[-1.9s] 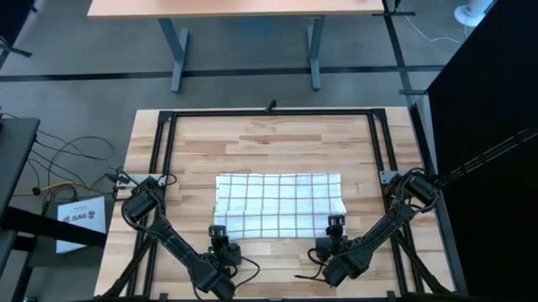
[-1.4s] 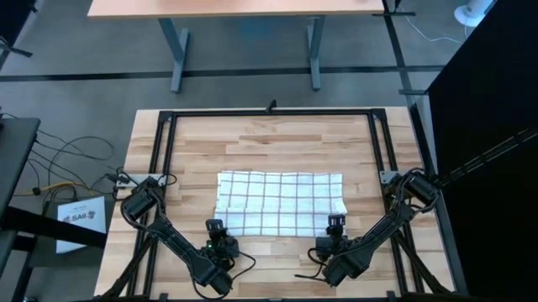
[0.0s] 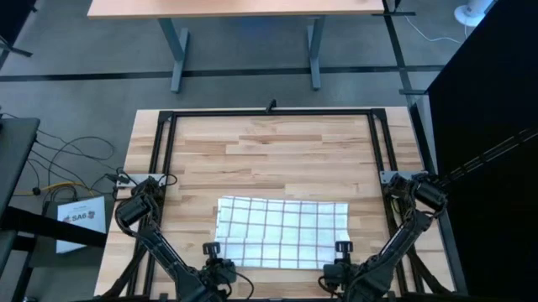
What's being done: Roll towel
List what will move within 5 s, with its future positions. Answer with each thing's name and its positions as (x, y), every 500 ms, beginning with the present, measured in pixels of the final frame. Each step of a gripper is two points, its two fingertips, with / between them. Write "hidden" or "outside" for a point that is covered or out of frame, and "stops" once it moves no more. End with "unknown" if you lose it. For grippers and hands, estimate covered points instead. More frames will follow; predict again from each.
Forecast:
robot's left gripper: (226, 263)/(226, 263) (222, 251)/(222, 251) (225, 240)/(225, 240) (222, 231)/(222, 231) (221, 231)/(221, 231) (216, 227)/(216, 231) (219, 234)/(219, 239) (223, 234)/(223, 238) (218, 234)/(218, 238) (229, 251)/(229, 255) (231, 251)/(232, 254)
robot's right gripper: (332, 268)/(332, 268) (333, 264)/(333, 264) (335, 252)/(335, 252) (336, 248)/(336, 248) (334, 238)/(334, 238) (335, 231)/(335, 226) (336, 236)/(336, 229) (332, 238)/(332, 232) (338, 238)/(338, 232) (337, 255)/(336, 248) (334, 265)/(334, 259)

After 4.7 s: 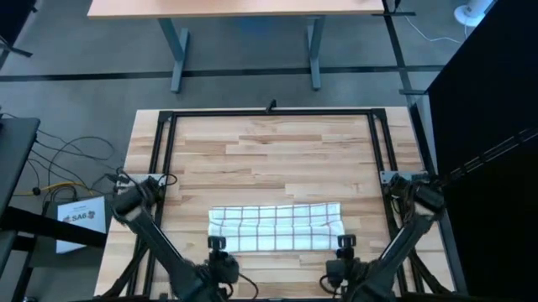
white checkered towel: (277, 227) (277, 227) (277, 227) (277, 227) (277, 227) (277, 227) (276, 227) (276, 232) (277, 248) (277, 262) (279, 266)
robot's left gripper: (231, 256)/(231, 260) (231, 249)/(232, 252) (233, 247)/(234, 255) (224, 251)/(226, 259) (220, 246)/(221, 254) (220, 245)/(222, 253) (221, 246)/(222, 252) (222, 253)/(222, 253) (219, 269)/(219, 269) (217, 277)/(217, 277) (218, 274)/(218, 274)
robot's right gripper: (336, 259)/(336, 253) (333, 264)/(333, 258) (332, 262)/(333, 250) (334, 257)/(335, 246) (333, 254)/(333, 243) (329, 248)/(329, 239) (329, 246)/(329, 240) (330, 250)/(330, 250) (334, 273)/(334, 273) (336, 289)/(336, 289) (339, 284)/(339, 284)

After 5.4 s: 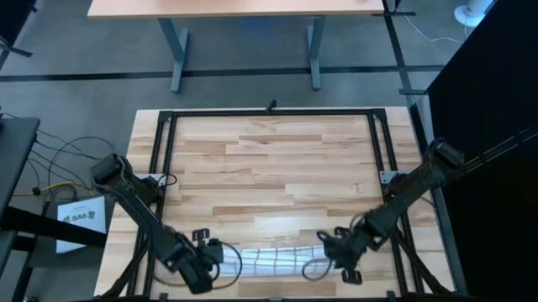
white checkered towel: (278, 262) (278, 256) (278, 254) (277, 251) (277, 251) (277, 250) stops
robot's left gripper: (214, 264)/(214, 264) (215, 252)/(215, 252) (217, 250)/(217, 250) (212, 236)/(213, 242) (218, 225)/(219, 231) (236, 239)/(237, 246) (236, 234)/(237, 240) (236, 235)/(237, 241) (233, 240)/(234, 246) (229, 234)/(229, 241) (244, 251)/(244, 258)
robot's right gripper: (337, 269)/(337, 269) (332, 249)/(332, 249) (333, 246)/(333, 246) (333, 243)/(333, 239) (335, 234)/(334, 229) (311, 249)/(311, 243) (309, 245)/(310, 240) (310, 242)/(310, 237) (312, 245)/(312, 239) (316, 242)/(315, 236) (313, 253)/(313, 247)

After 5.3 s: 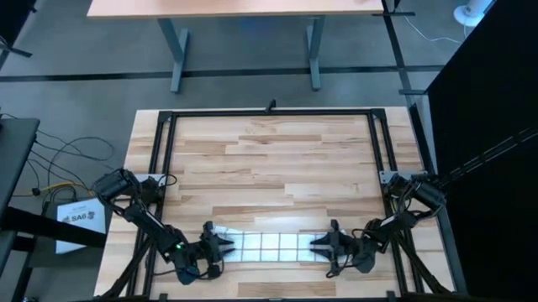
white checkered towel: (281, 247) (281, 247) (281, 244) (280, 231) (279, 215) (280, 206) (278, 211) (273, 217) stops
robot's left gripper: (235, 244)/(236, 249) (238, 249)/(238, 254) (248, 262)/(248, 267) (245, 242)/(246, 246) (244, 225)/(244, 228) (243, 210)/(244, 213) (252, 231)/(251, 234) (260, 238)/(260, 241) (254, 232)/(254, 234) (255, 223)/(255, 223) (263, 206)/(263, 206)
robot's right gripper: (312, 250)/(312, 245) (312, 255)/(311, 248) (312, 268)/(311, 262) (308, 249)/(308, 244) (306, 230)/(306, 225) (306, 214)/(306, 210) (307, 232)/(307, 227) (302, 227)/(302, 221) (300, 218)/(299, 212) (284, 197)/(284, 197) (286, 200)/(286, 200)

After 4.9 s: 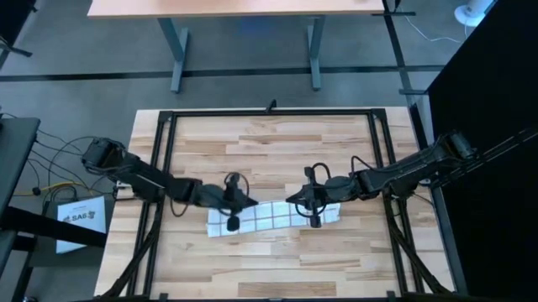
robot's left gripper: (259, 204)/(259, 204) (277, 203)/(277, 203) (274, 204)/(274, 204) (261, 217)/(261, 217) (242, 209)/(242, 209) (246, 207)/(246, 207) (241, 207)/(241, 207) (224, 189)/(224, 189) (221, 189)/(221, 189) (220, 192)/(220, 192) (215, 190)/(215, 190)
robot's right gripper: (286, 200)/(286, 200) (289, 202)/(289, 202) (290, 205)/(290, 205) (293, 205)/(293, 205) (293, 205)/(293, 205) (293, 205)/(293, 205) (288, 191)/(288, 191) (309, 159)/(309, 159) (339, 166)/(339, 166) (339, 170)/(339, 170) (337, 173)/(337, 173)

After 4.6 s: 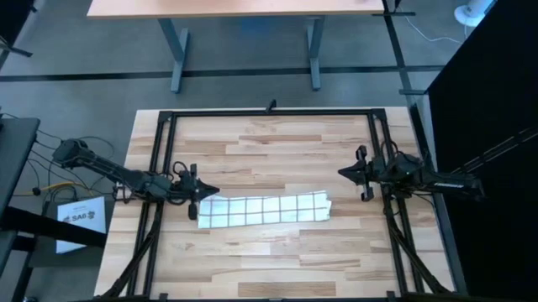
robot's left gripper: (219, 190)/(219, 190) (214, 189)/(214, 189) (214, 178)/(214, 178) (213, 174)/(213, 174) stops

